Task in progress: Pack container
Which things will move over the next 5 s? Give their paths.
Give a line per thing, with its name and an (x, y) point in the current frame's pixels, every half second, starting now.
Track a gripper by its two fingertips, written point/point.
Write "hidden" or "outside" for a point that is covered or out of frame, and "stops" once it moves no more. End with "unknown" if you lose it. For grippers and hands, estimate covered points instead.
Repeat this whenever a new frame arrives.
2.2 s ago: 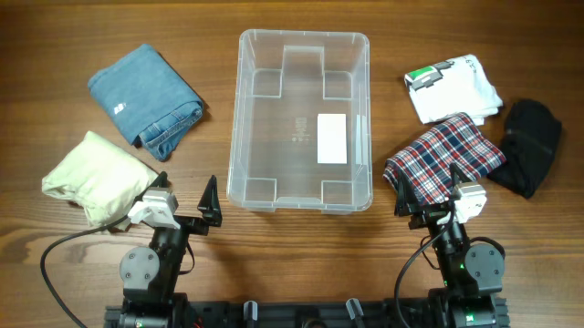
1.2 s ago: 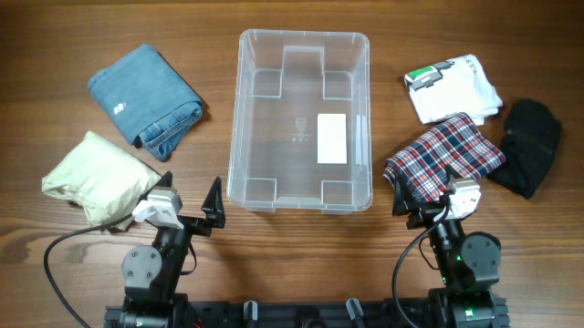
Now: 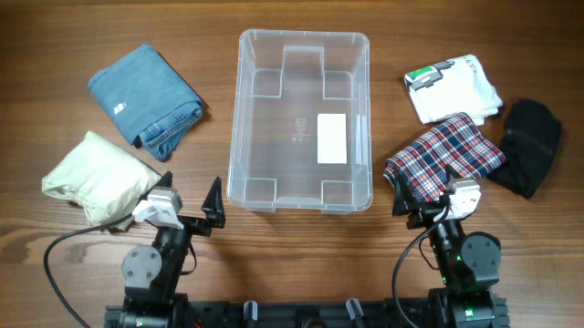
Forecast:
plaid folded cloth: (443, 164) (443, 164) (443, 164) (443, 164) (443, 164) (443, 164) (443, 164) (442, 164) (441, 163) (438, 163) (432, 156)
robot's right gripper: (396, 172)/(443, 166) (396, 172)/(443, 166) (396, 168)/(426, 168) (402, 169)/(441, 159) (425, 162)/(477, 176) (443, 167)/(488, 192) (459, 165)/(494, 198) (447, 167)/(476, 200) (440, 160)/(464, 192) (442, 157)/(454, 175) (430, 159)/(431, 163)

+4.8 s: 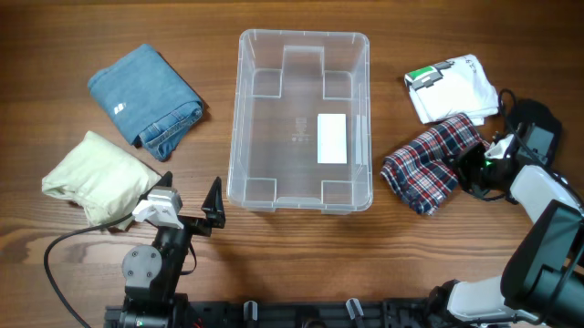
plaid folded cloth: (435, 162) (428, 146) (416, 112) (367, 96) (316, 79) (289, 85) (284, 99) (283, 107) (285, 109) stops
robot's right gripper: (443, 163)/(445, 166) (435, 138)/(436, 142) (435, 102)/(437, 105) (347, 95)/(351, 96) (305, 52)/(311, 53) (283, 76)/(289, 77) (281, 87)/(287, 88) (272, 89)/(305, 90) (289, 80)/(309, 79) (304, 103)/(305, 103) (298, 103)/(301, 103)

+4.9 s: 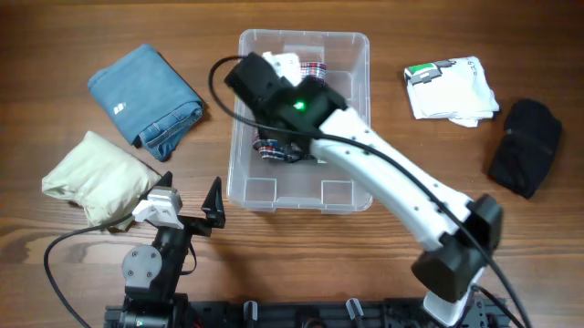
robot's right gripper: (288, 112)/(288, 112) (326, 88)/(326, 88) (323, 109)/(324, 109) (312, 109)/(312, 109) (312, 104)/(314, 104) (409, 41)/(463, 63) (562, 91)/outside (543, 126)/(582, 163) (525, 130)/(568, 158) (519, 140)/(558, 166) (500, 137)/(530, 160)

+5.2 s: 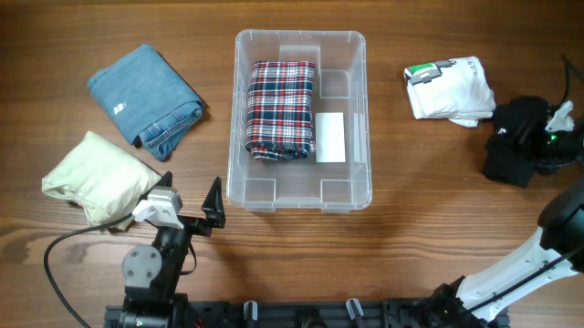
black folded cloth: (516, 141) (481, 103) (419, 45) (347, 61) (321, 77) (322, 82) (321, 83) (324, 69) (309, 75) (320, 104) (328, 109)
robot's right gripper: (505, 140)/(521, 154) (518, 103)/(522, 111) (399, 40)/(406, 42) (311, 67)/(320, 71) (313, 84)/(334, 95) (313, 89)/(339, 100) (323, 94)/(331, 98) (322, 85)/(332, 89) (306, 89)/(319, 96) (308, 97)/(342, 116) (315, 88)/(355, 101)

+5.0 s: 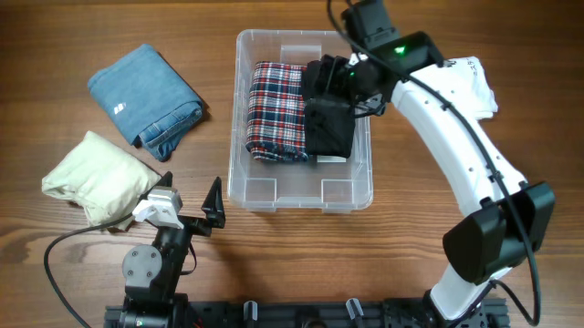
robot's right gripper: (315, 88)/(355, 101) (320, 114)/(323, 115) (321, 122)/(322, 122) (310, 89)/(313, 89) (305, 93)/(308, 93) (386, 12)/(430, 27) (457, 57)/(495, 91) (442, 90)/(456, 129) (439, 92)/(446, 131) (442, 89)/(447, 128) (439, 89)/(444, 126)

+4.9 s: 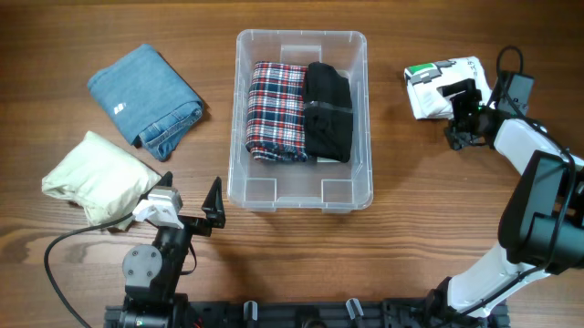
white folded shirt with green print: (450, 88) (449, 86) (448, 86) (446, 86) (454, 42) (363, 100) (300, 144) (286, 159) (284, 163) (286, 169) (287, 171)
robot's right gripper: (438, 91)/(444, 128) (439, 82)/(443, 118) (440, 105)/(441, 115) (443, 102)/(443, 103) (458, 53)/(458, 54) (358, 113)/(359, 113) (294, 161)/(296, 161) (287, 172)/(288, 172) (275, 183)/(276, 183) (278, 185)/(302, 185) (292, 141)/(314, 140)

